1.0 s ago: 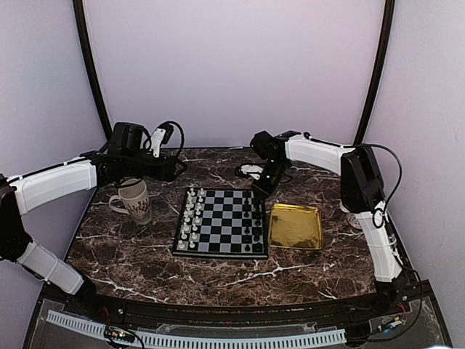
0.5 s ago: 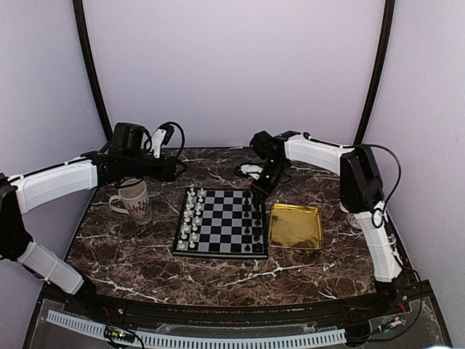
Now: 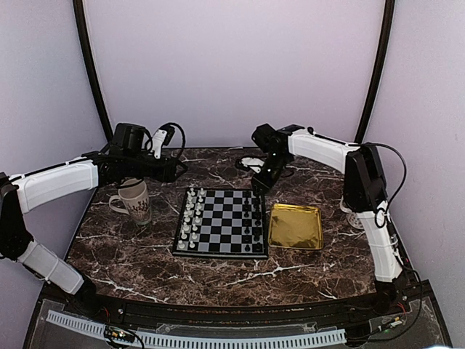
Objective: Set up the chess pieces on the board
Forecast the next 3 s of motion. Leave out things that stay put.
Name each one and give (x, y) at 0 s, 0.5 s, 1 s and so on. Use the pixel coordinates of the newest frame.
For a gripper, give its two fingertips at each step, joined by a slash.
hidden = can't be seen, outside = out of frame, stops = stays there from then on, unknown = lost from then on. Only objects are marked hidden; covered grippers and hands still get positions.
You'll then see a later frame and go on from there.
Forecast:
robot's left gripper: (173, 164)/(186, 169) (167, 159)/(182, 163) (162, 150)/(177, 156) (153, 139)/(170, 146) (136, 139)/(163, 147) (130, 129)/(158, 135) (119, 130)/(147, 129)
robot's right gripper: (256, 195)/(260, 190) (296, 161)/(302, 155) (332, 169)/(352, 157) (351, 135)/(377, 133) (348, 138)/(373, 137) (351, 122)/(376, 121) (348, 126)/(372, 125)

